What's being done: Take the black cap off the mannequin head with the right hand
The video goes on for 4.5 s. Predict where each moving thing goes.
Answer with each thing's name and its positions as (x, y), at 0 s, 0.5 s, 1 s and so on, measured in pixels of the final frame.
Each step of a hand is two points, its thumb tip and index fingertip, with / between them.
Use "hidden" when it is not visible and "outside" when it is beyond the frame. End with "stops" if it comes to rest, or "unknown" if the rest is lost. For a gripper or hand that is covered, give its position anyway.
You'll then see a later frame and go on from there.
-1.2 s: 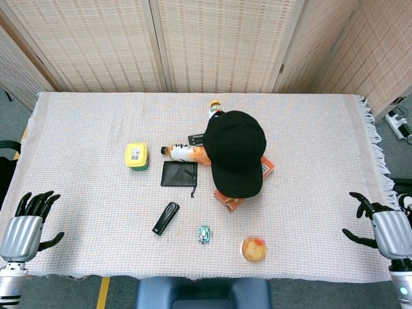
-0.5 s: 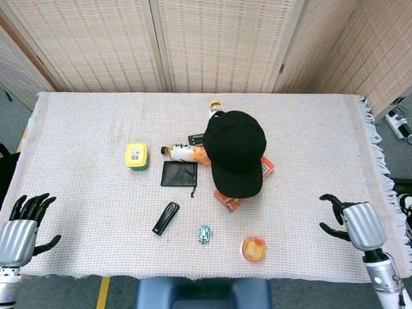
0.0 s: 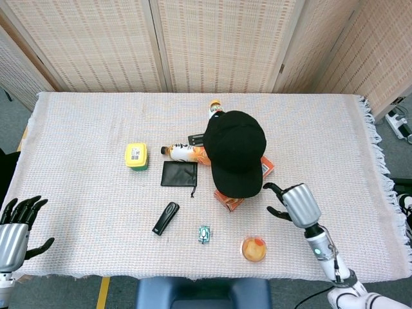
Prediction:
black baseball cap: (236, 153) (236, 153) (236, 152) (238, 140) (247, 120) (276, 111) (299, 136) (299, 158) (295, 159) (295, 161)
right robot hand: (267, 207)/(263, 187) (249, 196)/(252, 178) (252, 192)/(252, 176) (262, 173)/(262, 160) (273, 144)/(273, 134) (300, 130)/(302, 117) (321, 150)/(321, 136) (317, 174)/(316, 155) (314, 187)/(318, 156) (324, 200)/(335, 155)

